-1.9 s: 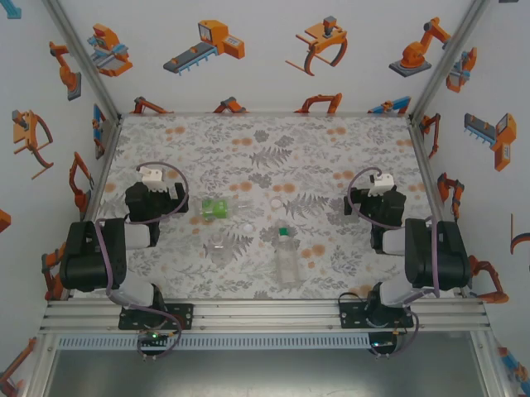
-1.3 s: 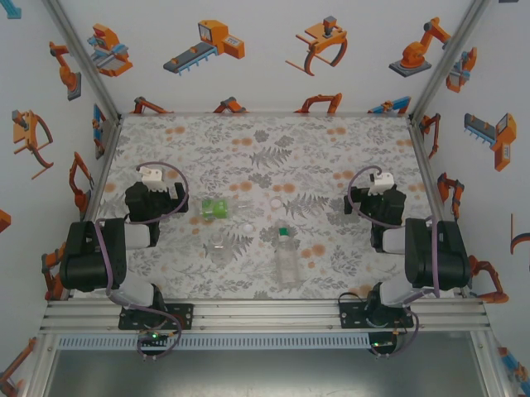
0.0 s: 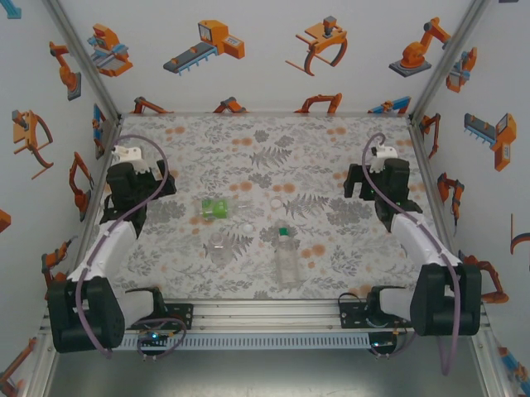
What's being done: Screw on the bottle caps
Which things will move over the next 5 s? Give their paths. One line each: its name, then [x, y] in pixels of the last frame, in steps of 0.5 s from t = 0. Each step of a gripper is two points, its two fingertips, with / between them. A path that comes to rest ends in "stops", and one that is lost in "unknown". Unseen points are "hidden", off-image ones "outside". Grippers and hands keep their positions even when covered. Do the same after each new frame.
clear bottle with dark green label: [287, 256] [287, 256] [287, 256] [286, 256] [289, 251] [295, 238] [306, 215] [312, 207] [310, 202] [305, 199] [287, 188]
robot's left gripper: [142, 172]/[170, 167] [147, 186]/[175, 180] [153, 189]/[181, 183] [152, 189]/[180, 183] [153, 188]/[182, 183] [181, 154]/[208, 154] [259, 162]/[280, 180] [292, 164]/[313, 182] [310, 181]/[326, 196] [317, 185]/[326, 195] [311, 186]/[320, 195]
robot's right gripper: [349, 171]/[375, 173] [315, 206]/[338, 209] [279, 227]/[304, 227] [271, 237]/[292, 235] [273, 237]/[288, 236] [289, 205]/[305, 207] [308, 175]/[323, 182] [317, 164]/[330, 172] [320, 159]/[332, 167] [319, 159]/[331, 167] [324, 151]/[343, 163]

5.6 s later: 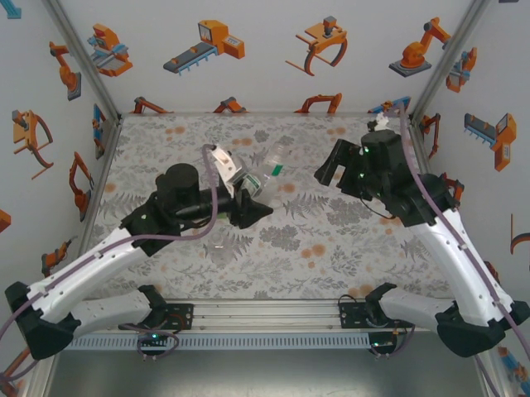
clear bottle with dark green label: [265, 175] [235, 182] [223, 185] [219, 187] [219, 187] [220, 186] [227, 184] [231, 182] stops
large white bottle cap: [276, 203] [276, 203] [276, 203] [276, 203] [274, 203] [283, 210] [287, 230] [290, 241] stops
robot's left gripper: [265, 184]/[273, 199] [238, 182]/[248, 199] [227, 186]/[238, 203] [223, 187]/[234, 204] [223, 187]/[233, 204] [225, 187]/[235, 203] [232, 185]/[243, 201] stops
robot's right gripper: [326, 158]/[350, 168] [304, 187]/[325, 191] [273, 190]/[290, 191] [266, 191]/[281, 192] [267, 191]/[280, 191] [277, 197]/[288, 197] [282, 225]/[294, 225] stops

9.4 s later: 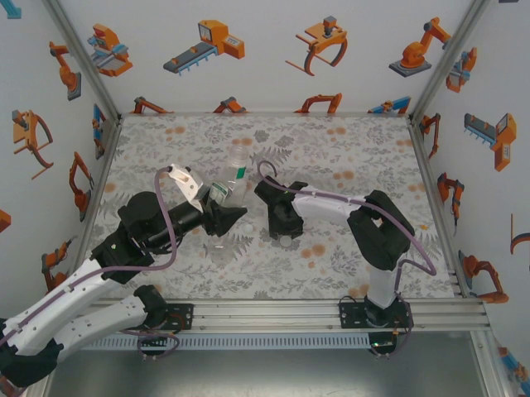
clear bottle with dark green label: [229, 182] [230, 182] [232, 184] [236, 194] [248, 209] [257, 221] [259, 228] [257, 230] [256, 232] [256, 235] [256, 237]
large white bottle cap: [286, 241] [286, 241] [287, 241] [290, 233] [290, 222] [288, 218] [286, 223] [284, 225] [283, 227] [284, 230] [283, 233]
robot's left gripper: [232, 185]/[243, 199] [233, 185]/[244, 199] [233, 185]/[244, 199] [234, 199]/[244, 215] [236, 216]/[242, 234] [243, 224]/[245, 244] [247, 227]/[248, 248] [245, 228]/[246, 249] [247, 230]/[247, 251] [247, 233]/[246, 254] [248, 236]/[247, 257]
robot's right gripper: [277, 225]/[290, 225] [279, 228]/[292, 227] [281, 230]/[292, 229] [287, 217]/[298, 217] [291, 198]/[301, 196] [287, 201]/[290, 192] [280, 215]/[281, 203] [279, 217]/[281, 205] [276, 220]/[278, 207] [273, 227]/[274, 213] [273, 234]/[273, 218]

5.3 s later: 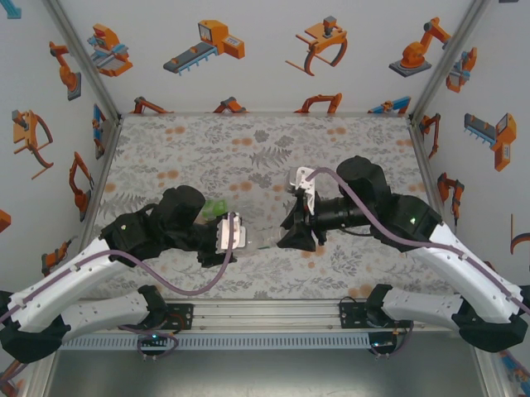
clear bottle with dark green label: [256, 238] [256, 238] [258, 237] [263, 231] stops
large white bottle cap: [282, 235] [281, 236] [282, 237] [290, 226] [289, 226] [289, 227] [288, 227] [287, 228] [287, 229] stops
robot's left gripper: [247, 237]/[246, 258] [246, 238]/[245, 258] [247, 235]/[247, 255] [255, 227]/[255, 248] stops
robot's right gripper: [272, 232]/[274, 217] [274, 218]/[283, 221] [281, 214]/[289, 225] [285, 198]/[302, 196] [291, 242]/[290, 213] [282, 237]/[280, 215] [281, 228]/[282, 212] [286, 205]/[293, 207] [289, 203]/[297, 213] [286, 202]/[298, 192] [285, 231]/[284, 204]

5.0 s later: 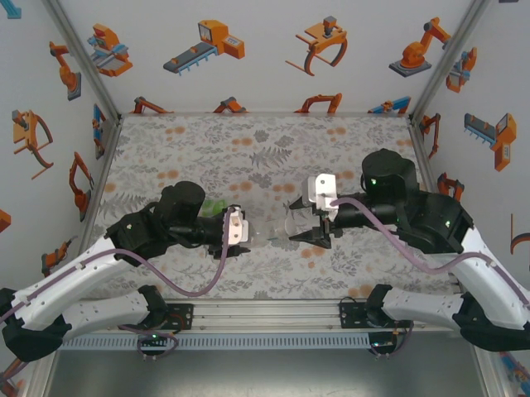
clear bottle with dark green label: [263, 231] [263, 231] [263, 231] [263, 230] [264, 227] [265, 225] [265, 224] [270, 221] [282, 213] [309, 179] [327, 156]
large white bottle cap: [290, 226] [290, 226] [289, 227] [288, 226] [288, 222] [288, 220] [288, 219] [293, 214] [304, 200] [324, 166] [337, 141]
robot's left gripper: [258, 228]/[257, 249] [258, 228]/[257, 249] [258, 229]/[257, 250] [256, 228]/[256, 249] [258, 221]/[258, 242] [259, 222]/[259, 242] [259, 222]/[259, 243] [259, 222]/[259, 243] [257, 209]/[259, 242] [243, 199]/[255, 227] [229, 197]/[246, 220]
robot's right gripper: [285, 231]/[284, 205] [282, 234]/[280, 211] [281, 229]/[280, 214] [285, 208]/[292, 205] [291, 202]/[299, 207] [290, 197]/[300, 205] [289, 197]/[300, 205] [289, 198]/[298, 204] [302, 184]/[314, 188] [325, 148]/[338, 150] [336, 120]/[348, 121]

